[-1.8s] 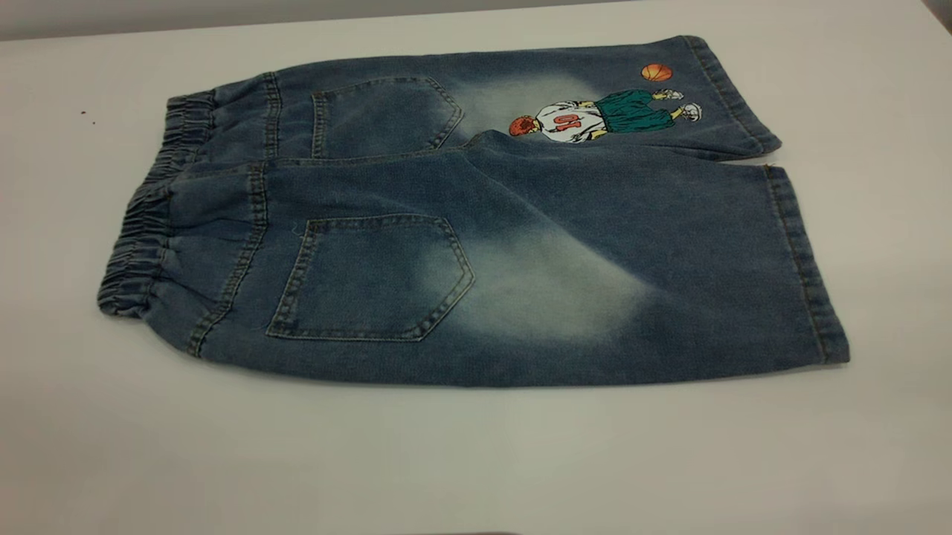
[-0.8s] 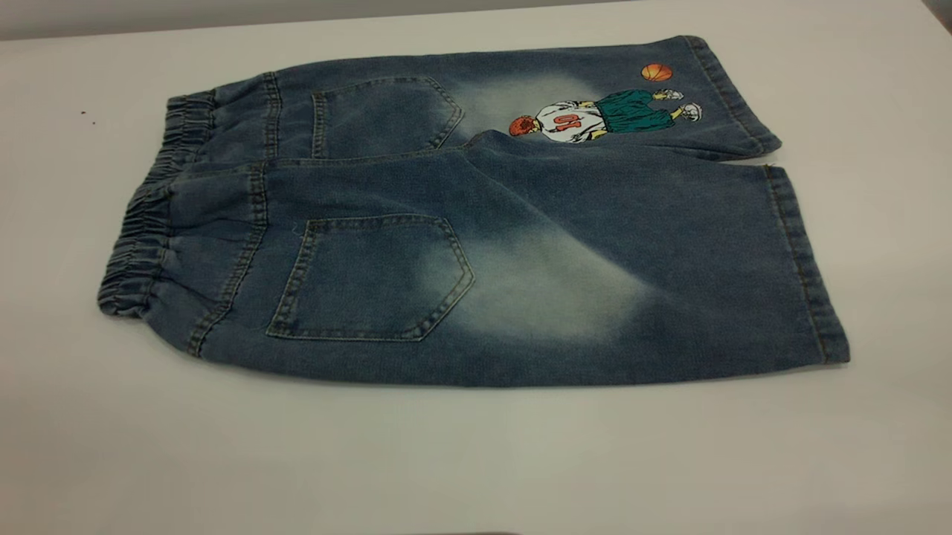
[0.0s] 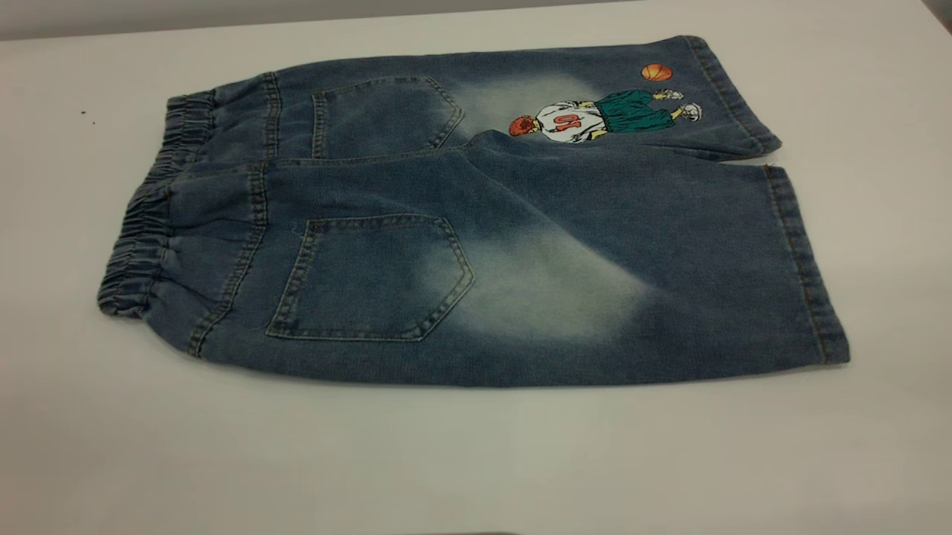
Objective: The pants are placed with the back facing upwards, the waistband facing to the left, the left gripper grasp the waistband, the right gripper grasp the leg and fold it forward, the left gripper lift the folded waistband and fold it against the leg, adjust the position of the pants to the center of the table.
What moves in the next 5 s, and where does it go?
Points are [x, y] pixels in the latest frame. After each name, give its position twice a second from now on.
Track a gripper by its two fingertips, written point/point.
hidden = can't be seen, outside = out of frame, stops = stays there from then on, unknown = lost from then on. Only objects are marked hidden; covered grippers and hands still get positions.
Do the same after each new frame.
left gripper: outside outside outside outside [86, 266]/[0, 275] [121, 285]/[39, 299] [148, 300]/[81, 316] [139, 278]/[127, 286] [134, 227]/[122, 234] [129, 199]/[116, 207] [130, 199]/[117, 206]
right gripper: outside outside outside outside outside outside outside outside outside [850, 260]/[819, 237] [789, 339]/[775, 315]

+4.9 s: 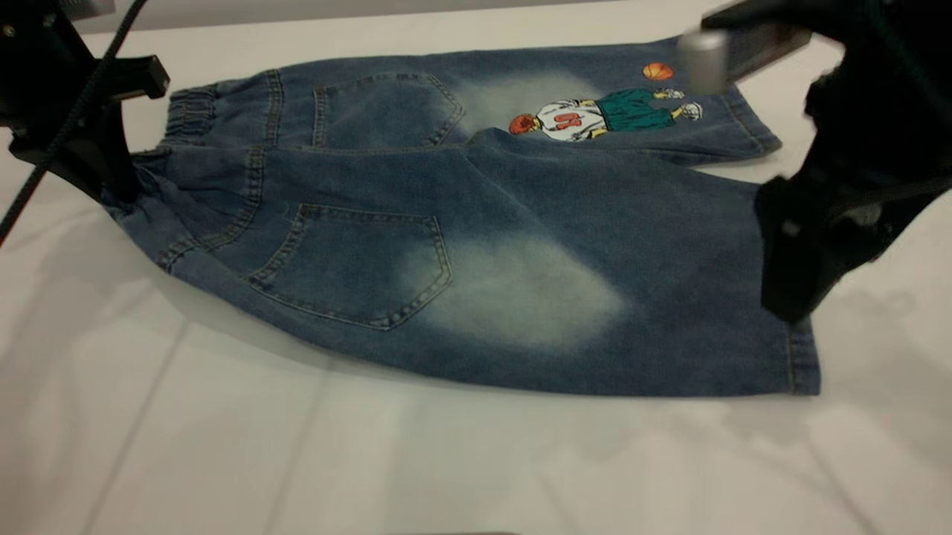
blue denim shorts: [482, 215] [482, 215] [482, 215] [482, 215] [480, 186] [477, 149] [474, 111] [473, 98] [472, 102] [468, 106] [466, 107]
left gripper: [129, 199]/[116, 207] [131, 198]/[118, 206] [135, 197]/[121, 204] [139, 195]/[126, 202] [151, 157]/[137, 164] [164, 110]/[151, 117] [178, 63]/[165, 69] [196, 31]/[182, 38] [203, 43]/[190, 51] outside outside
right gripper: [791, 322]/[768, 303] [781, 393]/[799, 351] [778, 411]/[807, 372] [782, 388]/[798, 372] outside outside outside outside [760, 9]/[772, 10] outside outside

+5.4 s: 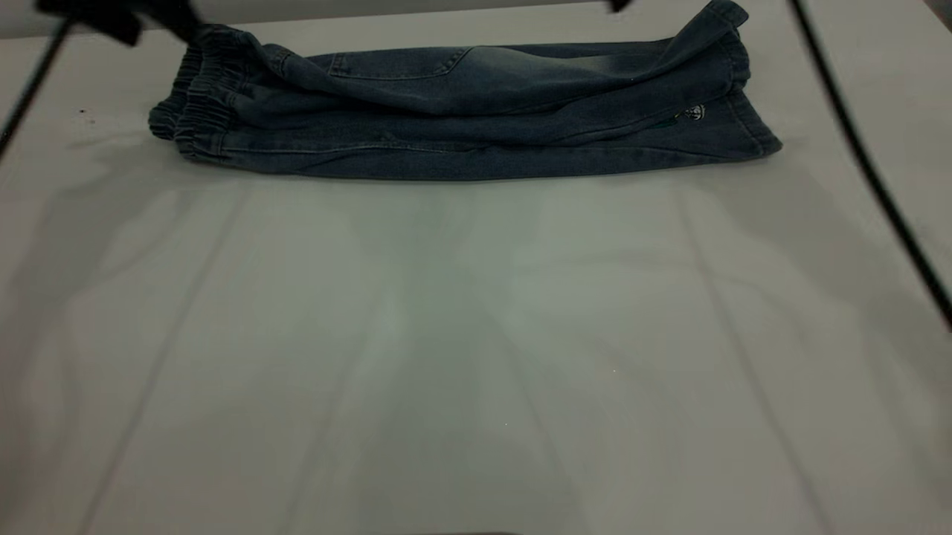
blue denim shorts: [466, 107] [466, 107] [472, 107] [476, 107] [480, 103] [484, 100] [488, 97] [501, 95] [513, 94] [554, 104] [585, 118]
left gripper: [199, 40]/[131, 43] [190, 87]/[131, 98] [222, 114]/[173, 137] [217, 110]/[205, 119] outside outside outside outside outside outside [613, 21]/[598, 24]
right gripper: [614, 10]/[625, 1] [510, 21]/[524, 12] outside [450, 88]/[479, 86] [437, 84]/[473, 81] [425, 80]/[467, 76] [412, 76]/[461, 71] [492, 101]/[549, 93] [573, 126]/[637, 114] outside outside

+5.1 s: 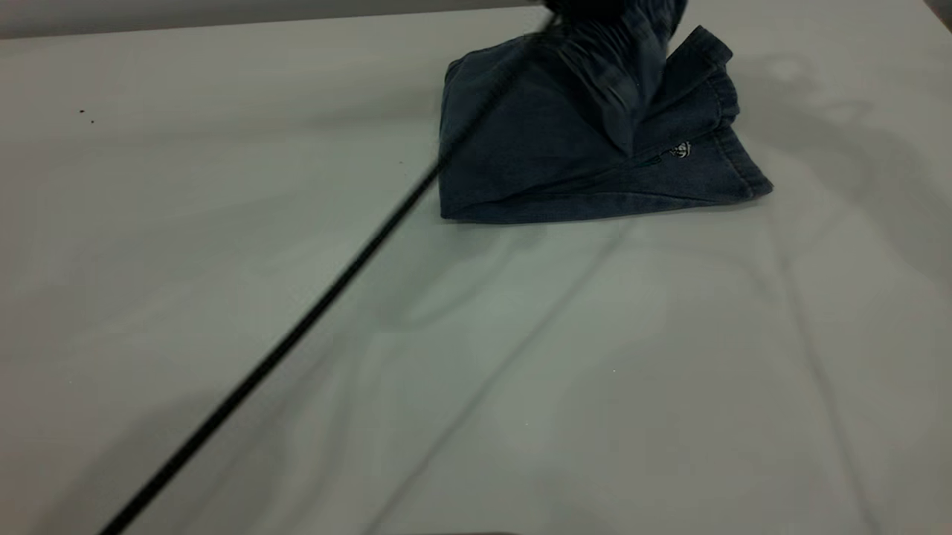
blue denim shorts: [592, 122] [604, 130] [616, 138] [619, 143] [595, 155] [502, 174] [461, 182] stops
left gripper: [613, 21]/[598, 24] [605, 37]/[591, 36] [597, 53]/[583, 49] [586, 171]/[572, 172] [528, 208]/[515, 205] [451, 170]/[406, 142] [469, 162]/[423, 134] [518, 143]/[469, 123] outside outside outside

